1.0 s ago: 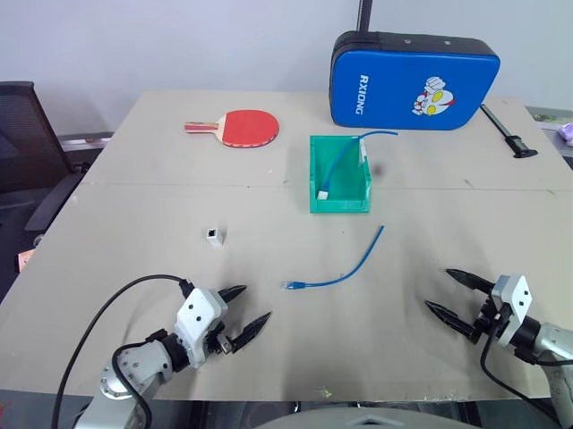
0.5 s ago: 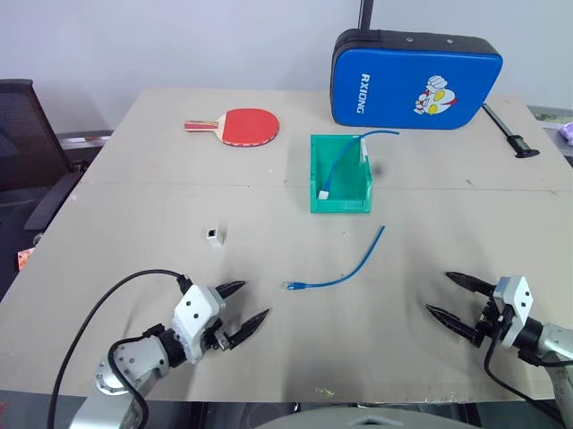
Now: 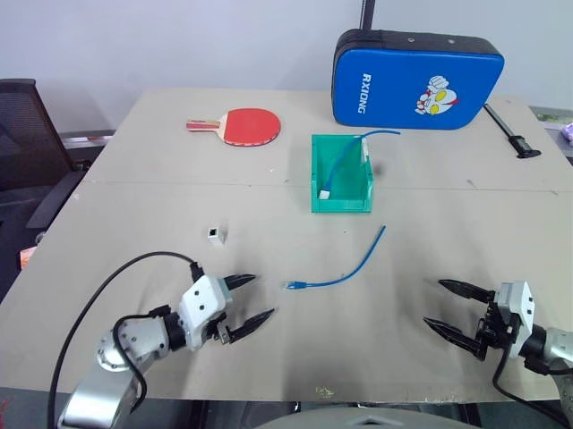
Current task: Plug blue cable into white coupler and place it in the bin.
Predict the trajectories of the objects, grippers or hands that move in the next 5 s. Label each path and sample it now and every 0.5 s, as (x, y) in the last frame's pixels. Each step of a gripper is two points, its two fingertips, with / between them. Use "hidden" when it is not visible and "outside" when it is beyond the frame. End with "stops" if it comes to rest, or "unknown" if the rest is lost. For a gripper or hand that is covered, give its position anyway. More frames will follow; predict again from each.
blue network cable: (342, 273) (345, 271) (346, 267) (381, 207) (387, 214) (399, 206) (397, 197) (398, 186) (397, 180) (391, 168) (362, 126)
white coupler: (215, 237) (215, 237) (215, 237) (215, 237) (215, 237) (215, 237) (215, 237) (214, 236) (213, 234) (225, 227) (292, 196)
left gripper: (257, 276)/(276, 308) (278, 276)/(287, 294) (295, 275)/(295, 282) (344, 236)/(346, 241) (348, 238)/(351, 245) (356, 237)/(360, 242) (308, 253)/(327, 279) (207, 241)/(246, 247) (206, 234)/(230, 236) (219, 224)/(234, 223) (289, 189)/(303, 194)
right gripper: (438, 281)/(423, 317) (422, 274)/(410, 318) (409, 269)/(400, 318) (384, 269)/(371, 298) (352, 223)/(344, 234) (356, 223)/(352, 228) (359, 210)/(354, 214) (354, 202)/(349, 208) (345, 206)/(340, 213) (332, 202)/(327, 209) (300, 168)/(295, 175)

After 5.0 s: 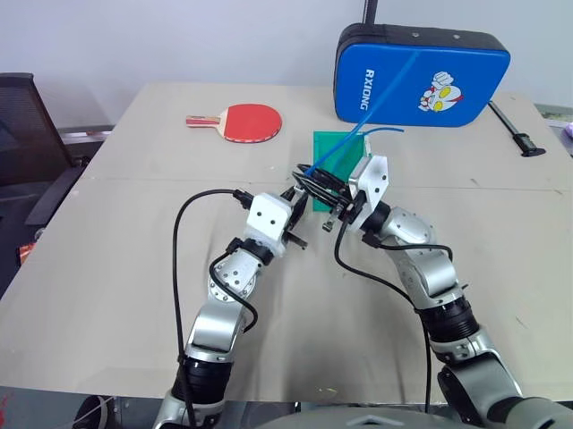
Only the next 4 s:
blue network cable: (360, 123) (363, 126) (348, 128) (329, 125) (341, 122) (351, 116) (349, 118) (342, 134) (337, 146)
white coupler: (296, 194) (299, 198) (296, 201) (294, 201) (307, 197) (320, 191) (329, 185) (334, 185) (338, 186)
left gripper: (294, 187)/(307, 192) (295, 191)/(309, 196) (293, 195)/(306, 200) (290, 195)/(303, 202) (291, 182)/(316, 196) (284, 195)/(312, 210) (266, 217)/(293, 233) (260, 230)/(286, 248) (255, 240)/(280, 258)
right gripper: (298, 165)/(293, 173) (299, 168)/(294, 176) (295, 175)/(290, 183) (290, 177)/(285, 183) (301, 172)/(296, 179) (316, 165)/(311, 171) (342, 167)/(335, 178) (382, 189)/(369, 212) (412, 205)/(394, 236)

